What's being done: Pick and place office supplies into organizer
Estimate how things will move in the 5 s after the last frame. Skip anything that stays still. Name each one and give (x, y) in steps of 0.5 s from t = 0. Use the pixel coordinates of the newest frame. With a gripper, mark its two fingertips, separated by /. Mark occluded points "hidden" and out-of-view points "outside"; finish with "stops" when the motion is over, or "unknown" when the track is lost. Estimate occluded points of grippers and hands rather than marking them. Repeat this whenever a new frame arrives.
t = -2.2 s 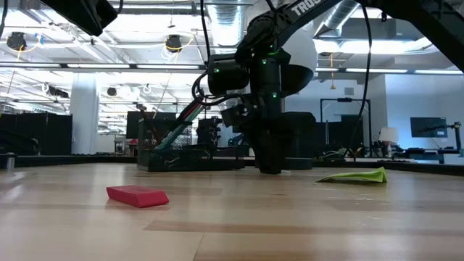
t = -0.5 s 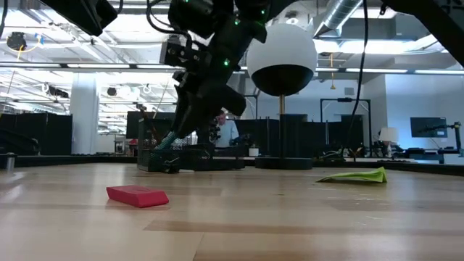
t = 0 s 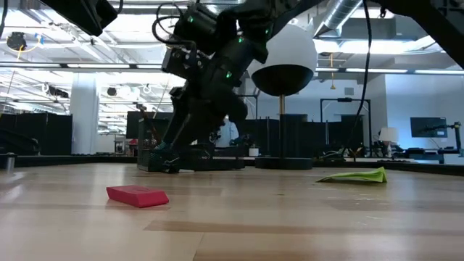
black binder clip: (172, 167) (172, 167) (194, 169) (198, 168) (201, 167) stops
robot's right gripper: (174, 149)/(165, 142) (159, 171)/(153, 163) (184, 177)/(178, 175) (201, 172)/(194, 167) (196, 159)/(190, 152) (196, 156)/(190, 149) (198, 158)/(192, 152) (196, 155)/(189, 145) (208, 161)/(200, 154) (200, 159)/(193, 153) (196, 171)/(189, 164)

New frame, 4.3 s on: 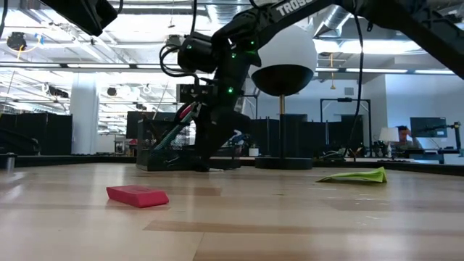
black binder clip: (203, 167) (203, 167) (203, 167) (215, 168) (225, 169) stops
robot's right gripper: (202, 160)/(195, 153) (202, 169)/(195, 163) (200, 172)/(194, 165) (215, 176)/(210, 174) (218, 173)/(215, 167) (214, 161)/(218, 157) (217, 160)/(224, 158) (216, 164)/(222, 162) (217, 167)/(224, 165) (219, 175)/(225, 173) (219, 176)/(223, 174)

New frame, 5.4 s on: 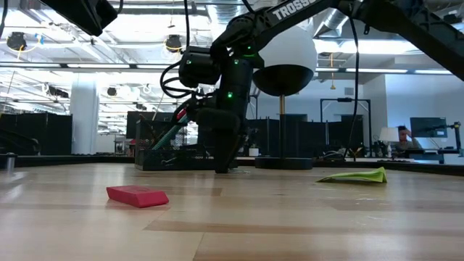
black binder clip: (225, 169) (225, 169) (225, 169) (225, 169) (225, 169) (225, 169) (225, 169) (225, 169) (223, 166) (214, 158) (193, 143)
robot's right gripper: (218, 176)/(222, 175) (219, 177)/(223, 175) (219, 177)/(223, 175) (220, 177)/(224, 175) (217, 177)/(221, 175) (217, 177)/(221, 175) (217, 176)/(221, 175) (217, 176)/(221, 175) (219, 175)/(222, 174) (214, 165)/(217, 164) (177, 130)/(182, 130)

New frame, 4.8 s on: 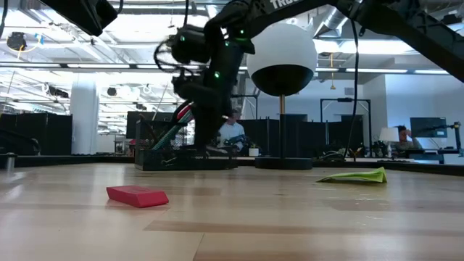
black binder clip: (204, 147) (178, 137) (155, 129) (147, 132) hidden hidden hidden hidden hidden hidden hidden
robot's right gripper: (198, 149)/(202, 149) (161, 120)/(167, 122) (148, 118)/(155, 119) (142, 121)/(150, 120) (141, 118)/(148, 117) (177, 120)/(181, 118) (187, 116)/(191, 116) (187, 112)/(197, 112) (212, 109)/(220, 106) (247, 63)/(249, 63) (212, 59)/(215, 60)

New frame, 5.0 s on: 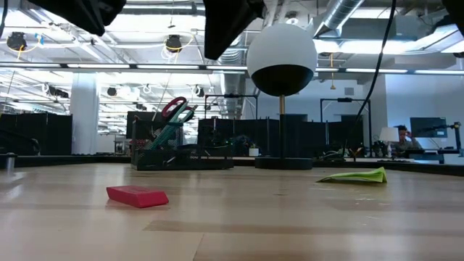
robot's left gripper: (103, 34)/(98, 32) (117, 26)/(113, 25) outside outside outside (84, 27)/(74, 20) (119, 117)/(112, 113) (160, 80)/(154, 76) (160, 96)/(148, 90) (151, 149)/(87, 148) (185, 217)/(122, 225)
robot's right gripper: (212, 59)/(215, 60) (256, 4)/(257, 5) outside outside outside outside stops

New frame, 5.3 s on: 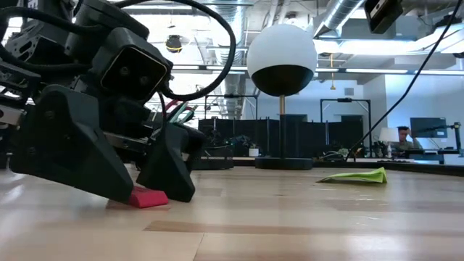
black mesh desk organizer: (175, 151) (175, 151) (175, 151) (175, 151) (173, 151) (170, 151) (167, 151) stops
pink eraser: (138, 196) (138, 196) (141, 195) (158, 148) (164, 139) (162, 151) (159, 156) stops
robot's left gripper: (166, 238)/(101, 246) (160, 242)/outside (159, 227)/(149, 230) (196, 133)/(195, 133) (183, 132)/(184, 133) (177, 148)/(178, 150) (175, 146)/(179, 150) (183, 137)/(187, 143) (203, 109)/(206, 113) (185, 64)/(186, 65) (136, 34)/(138, 32)
robot's right gripper: outside outside outside outside outside outside outside outside outside outside (384, 134)/(383, 135)

